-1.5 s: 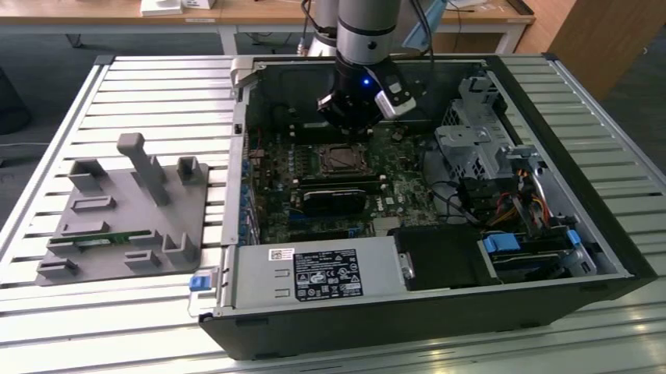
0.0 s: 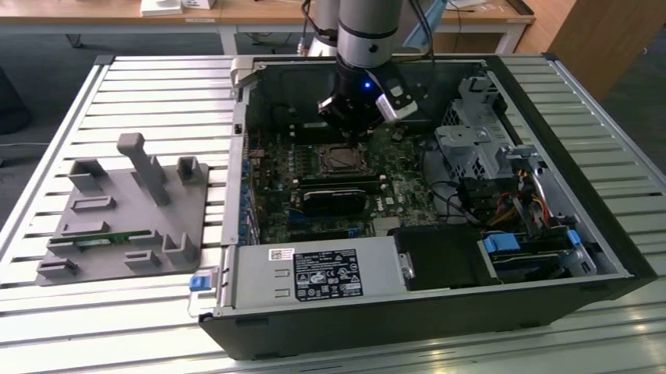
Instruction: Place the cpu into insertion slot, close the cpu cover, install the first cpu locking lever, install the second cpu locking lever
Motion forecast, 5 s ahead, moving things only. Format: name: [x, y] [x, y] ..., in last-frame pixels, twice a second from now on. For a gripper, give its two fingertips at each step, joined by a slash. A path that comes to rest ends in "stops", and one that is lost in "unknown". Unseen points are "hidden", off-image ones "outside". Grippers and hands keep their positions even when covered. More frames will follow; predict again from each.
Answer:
gripper: [351, 152]/[351, 152] [351, 152]/[351, 152] [352, 147]/[351, 147] [351, 147]/[351, 147] [352, 153]/[352, 153] [353, 157]/[353, 157] [354, 162]/[354, 162] [354, 162]/[353, 162] [353, 162]/[353, 162] [353, 167]/[353, 167] [354, 171]/[353, 171]

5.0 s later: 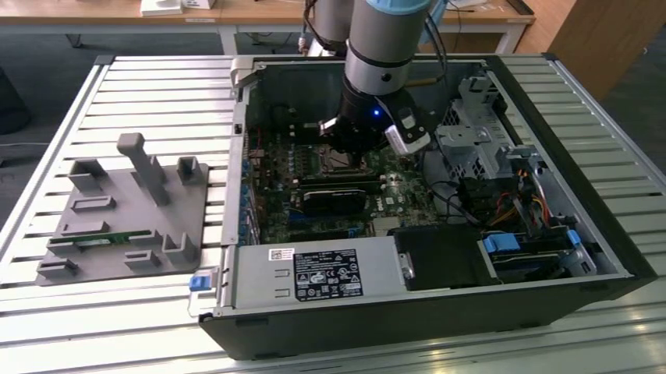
gripper: [354, 171]/[353, 171] [345, 174]/[344, 174] [339, 176]/[339, 176] [338, 177]/[338, 177] [336, 178]/[336, 178] [331, 180]/[331, 180] [330, 181]/[330, 181] [328, 182]/[328, 182] [326, 181]/[325, 182] stops

